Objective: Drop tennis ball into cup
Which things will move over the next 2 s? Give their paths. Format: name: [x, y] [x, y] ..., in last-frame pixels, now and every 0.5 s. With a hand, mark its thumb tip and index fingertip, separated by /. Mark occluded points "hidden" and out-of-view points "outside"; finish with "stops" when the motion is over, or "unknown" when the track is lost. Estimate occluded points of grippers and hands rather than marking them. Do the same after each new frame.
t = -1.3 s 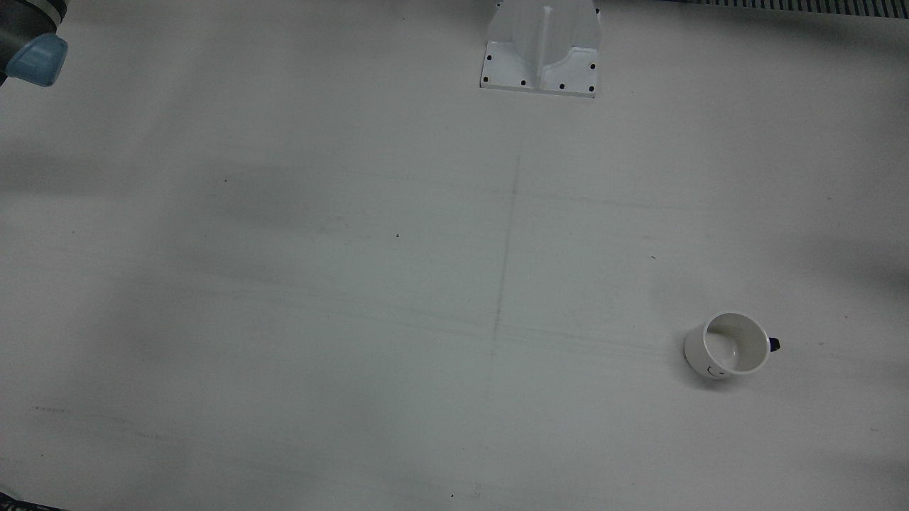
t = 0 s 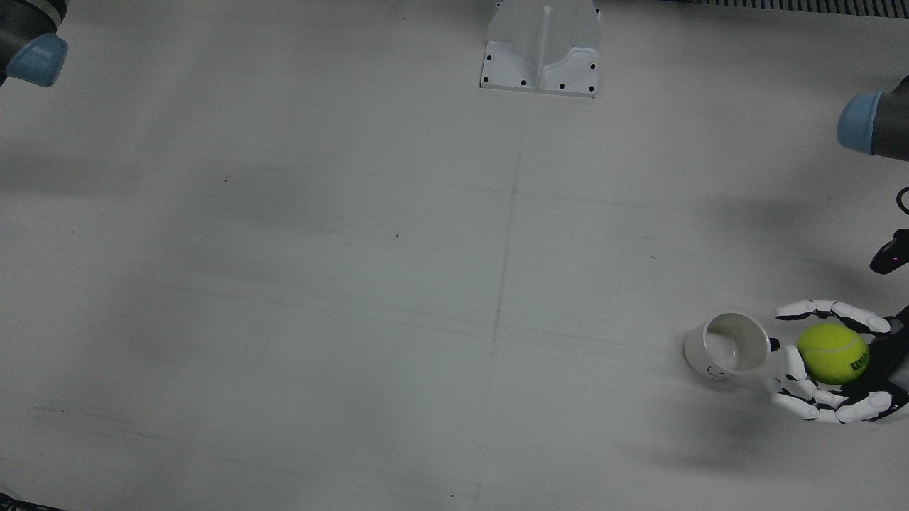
yellow tennis ball: [832, 353] [797, 352] [761, 350] [726, 348] [726, 348]
robot hand: [777, 314]/[790, 348] [758, 314]/[756, 351] [740, 314]/[722, 354] [721, 314]/[689, 358] outside

